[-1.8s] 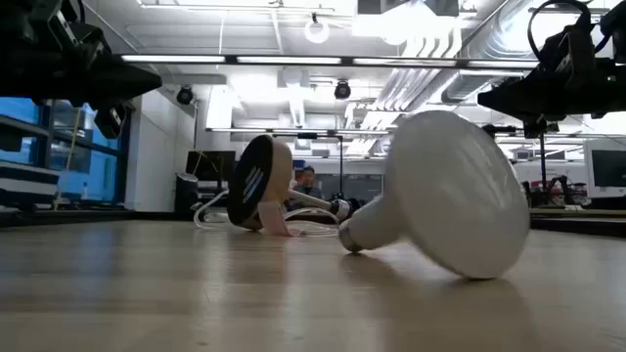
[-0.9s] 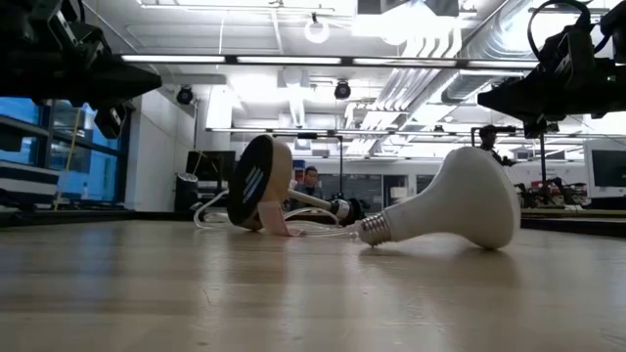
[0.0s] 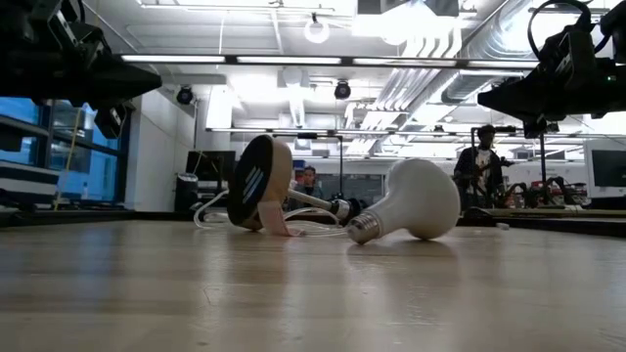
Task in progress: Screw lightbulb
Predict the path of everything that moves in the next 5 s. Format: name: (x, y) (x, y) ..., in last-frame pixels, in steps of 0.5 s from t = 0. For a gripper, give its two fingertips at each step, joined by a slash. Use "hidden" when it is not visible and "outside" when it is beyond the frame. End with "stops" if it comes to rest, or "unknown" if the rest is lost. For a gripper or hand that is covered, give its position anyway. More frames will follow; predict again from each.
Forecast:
white light bulb: (410, 201) (399, 201) stops
robot's left gripper: (158, 78)/(158, 78) (158, 78)/(158, 78) (160, 48)/(160, 48) outside outside outside (272, 88)/(263, 78) (260, 134)/(243, 129) (262, 114)/(287, 93) (270, 116)/(282, 104) (275, 116)/(249, 117)
robot's right gripper: (476, 102)/(476, 102) (476, 102)/(476, 102) (476, 102)/(476, 102) (476, 102)/(476, 102) (483, 53)/(483, 54) (456, 14)/(456, 14) outside/(425, 19) outside/(426, 18) (420, 8)/(433, 33) (421, 15)/(434, 40) (421, 11)/(432, 38)

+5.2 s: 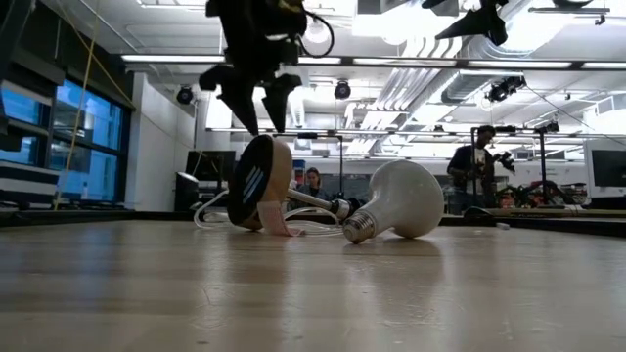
white light bulb: (397, 201) (397, 201) (402, 201) (413, 201) (426, 201) (437, 201) (440, 201) (415, 201) (378, 202) (363, 202) (363, 202)
lamp with round wooden base: (280, 188) (280, 188) (272, 185) (240, 116) (196, 91) (205, 87) (220, 75) (214, 63) (217, 56) stops
robot's left gripper: (280, 129)/(255, 132) (273, 165)/(246, 165) (257, 167)/(247, 167) (224, 96)/(211, 95) (175, 72)/(161, 70) (196, 71)/(185, 72) (205, 64)/(198, 65) (200, 53)/(196, 53) (205, 46)/(202, 45) stops
robot's right gripper: (421, 11)/(432, 38) (421, 10)/(431, 37) (421, 10)/(431, 37) (451, 32)/(457, 65) (452, 93)/(440, 120) (496, 94)/(497, 97) (484, 166)/(484, 166) (455, 179)/(455, 179) (393, 174)/(393, 174) (384, 166)/(384, 166) (371, 163)/(371, 163)

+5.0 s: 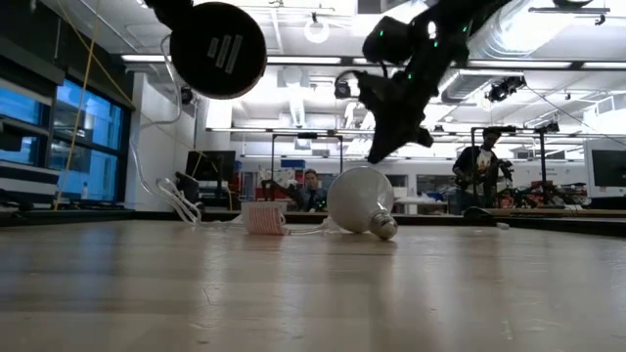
white light bulb: (363, 202) (363, 202) (364, 202) (365, 202) (366, 201) (375, 200) (388, 200) (395, 198) (396, 195) (425, 191) (408, 146)
lamp with round wooden base: (218, 51) (225, 49) (231, 49) (219, 44) (207, 40) (190, 28) (129, 22) (55, 37) (46, 43) (44, 21) (62, 21)
robot's left gripper: (202, 44)/(202, 42) (207, 41)/(209, 39) (212, 41)/(215, 38) (206, 29)/(209, 26) (189, 27)/(191, 24) (173, 17)/(172, 13) outside outside outside outside outside
robot's right gripper: (371, 163)/(371, 163) (371, 172)/(371, 172) (382, 186)/(382, 186) (396, 188)/(396, 188) (414, 184)/(414, 184) (462, 173)/(462, 173) (473, 64)/(473, 64) (333, 31)/(322, 74) (321, 218)/(387, 227) (369, 266)/(408, 257) (379, 122)/(376, 125)

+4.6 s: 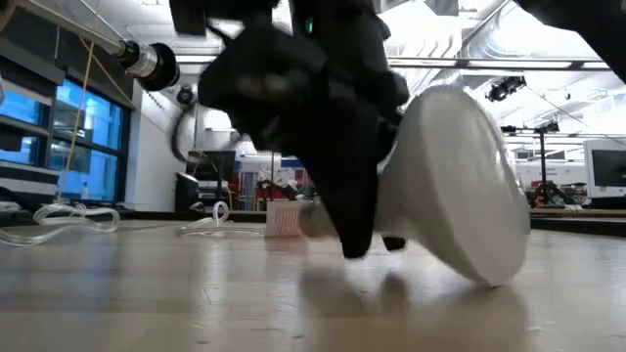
white light bulb: (432, 190) (402, 135) (372, 81) (359, 39) (357, 5) (346, 15) (348, 22) (350, 86) (338, 88) (327, 90) (313, 88)
lamp with round wooden base: (44, 15) (66, 23) (89, 31) (104, 52) (115, 82) (107, 31) (100, 39) (85, 38) (92, 35) (100, 31) (106, 28)
robot's left gripper: outside outside (67, 25)/(38, 26) (59, 18)/(37, 25) (106, 56)/(89, 63) (82, 3)/(62, 11) (82, 11)/(63, 19) (36, 8)/(8, 11) (47, 23)/(17, 22) (72, 7)/(44, 6) (69, 8)/(39, 2)
robot's right gripper: (377, 254)/(402, 249) (376, 101)/(370, 104) (354, 82)/(343, 98) outside/(332, 8) outside outside/(325, 23) outside/(324, 10) (328, 108)/(323, 114) (301, 95)/(302, 91) (308, 106)/(308, 100) (280, 97)/(280, 90)

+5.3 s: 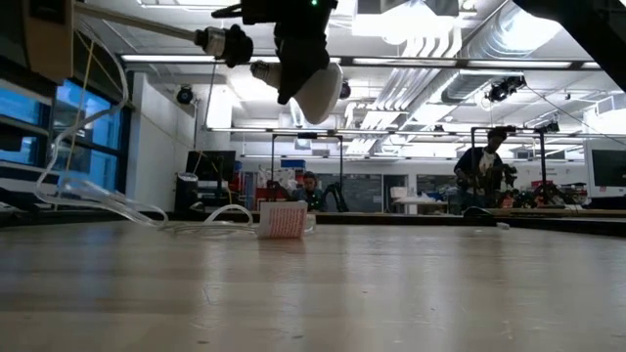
white light bulb: (304, 86) (301, 84) (300, 80) (300, 79) (303, 82) (308, 85) (313, 89) (319, 84) (340, 46) (363, 22) (387, 5)
lamp with round wooden base: (110, 26) (104, 31) (116, 33) (122, 37) (116, 45) (112, 53) (108, 60) (109, 61) (121, 48) (139, 36) (158, 26)
robot's left gripper: outside (66, 0)/outside outside (93, 18)/(68, 14) (104, 33)/(80, 32) (117, 46)/(96, 48) (112, 40)/(91, 42) (116, 39)/(95, 43) (131, 30)/(112, 37) (140, 7)/(124, 18) (151, 2)/(134, 13)
robot's right gripper: (284, 101)/(282, 93) (281, 98)/(277, 89) (282, 95)/(277, 86) (278, 93)/(273, 84) (282, 100)/(276, 92) (290, 106)/(284, 102) (289, 104)/(283, 104) (290, 90)/(285, 102) (304, 30)/(300, 60) outside outside/(295, 15)

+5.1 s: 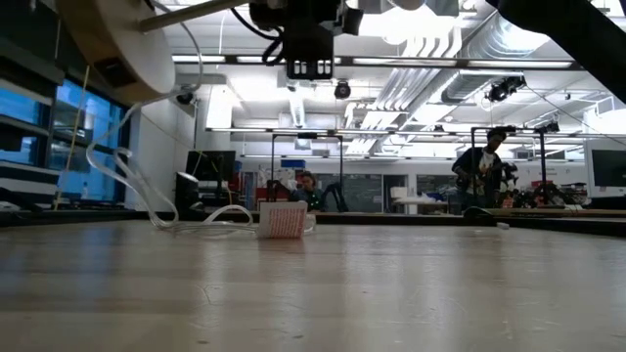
white light bulb: (391, 1) (360, 6) (322, 26) hidden hidden hidden hidden hidden hidden hidden hidden
lamp with round wooden base: (161, 23) (117, 26) (161, 18) (201, 20) hidden hidden hidden hidden hidden hidden hidden
robot's left gripper: (150, 2)/(133, 13) (117, 8)/(96, 16) outside (186, 4)/(180, 13) outside outside outside outside outside outside outside
robot's right gripper: outside/(291, 17) outside/(287, 62) (284, 11)/(284, 56) outside outside outside outside outside outside outside outside

